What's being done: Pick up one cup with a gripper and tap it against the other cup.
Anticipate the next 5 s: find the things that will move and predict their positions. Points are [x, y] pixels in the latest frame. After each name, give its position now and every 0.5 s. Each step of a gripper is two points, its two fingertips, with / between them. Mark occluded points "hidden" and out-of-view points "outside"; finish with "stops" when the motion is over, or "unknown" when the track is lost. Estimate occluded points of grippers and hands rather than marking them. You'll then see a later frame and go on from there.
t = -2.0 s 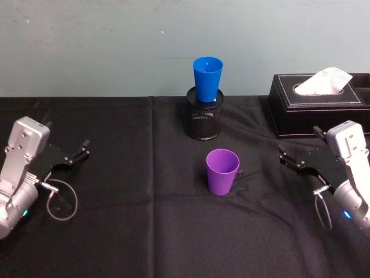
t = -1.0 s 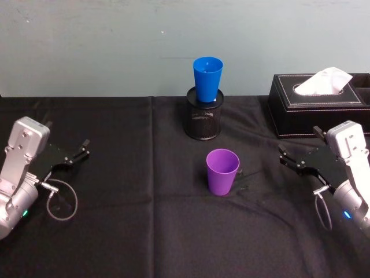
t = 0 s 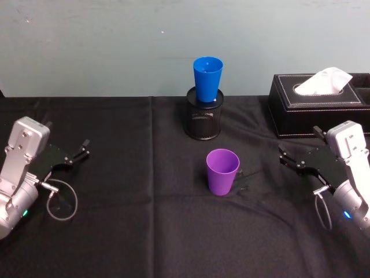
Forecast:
purple plastic cup: [222, 171] [222, 171] [222, 171] [222, 171] [222, 171] [222, 171] [222, 171] [222, 171] [222, 166] [225, 145] [226, 125]
robot's right gripper: [282, 148]/[315, 130] [283, 141]/[317, 124] [262, 173]/[292, 152] [235, 187]/[262, 164] [217, 179]/[243, 157] [208, 174]/[234, 154] [205, 173]/[231, 152] [207, 171]/[228, 154] [208, 168]/[227, 153] [211, 140]/[230, 125] [210, 121]/[230, 105]

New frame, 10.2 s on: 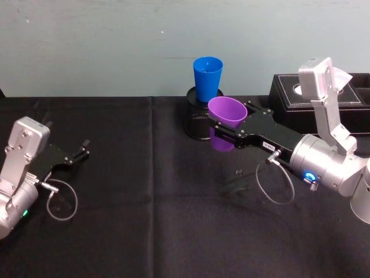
purple plastic cup: [226, 122] [226, 122] [226, 122] [225, 123] [218, 117] [215, 107] [212, 96] [211, 89] [210, 82] stops
robot's right gripper: [211, 119]/[231, 104] [211, 119]/[231, 104] [211, 119]/[231, 104] [211, 119]/[231, 104] [204, 116]/[224, 102] [199, 101]/[219, 89] [199, 91]/[218, 80] [198, 83]/[217, 73] [197, 75]/[217, 65] stops

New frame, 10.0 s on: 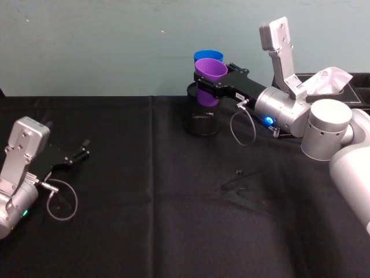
purple plastic cup: [210, 81] [210, 86] [214, 118] [219, 150] [222, 161] [223, 165] [223, 167] stops
robot's right gripper: [197, 76]/[216, 66] [197, 81]/[216, 70] [197, 110]/[215, 94] [206, 150]/[225, 134] [210, 161]/[228, 146] [210, 164]/[228, 149] [207, 166]/[232, 146] [207, 160]/[234, 139] [234, 126]/[267, 111] [259, 136]/[294, 128] [259, 138]/[294, 130]

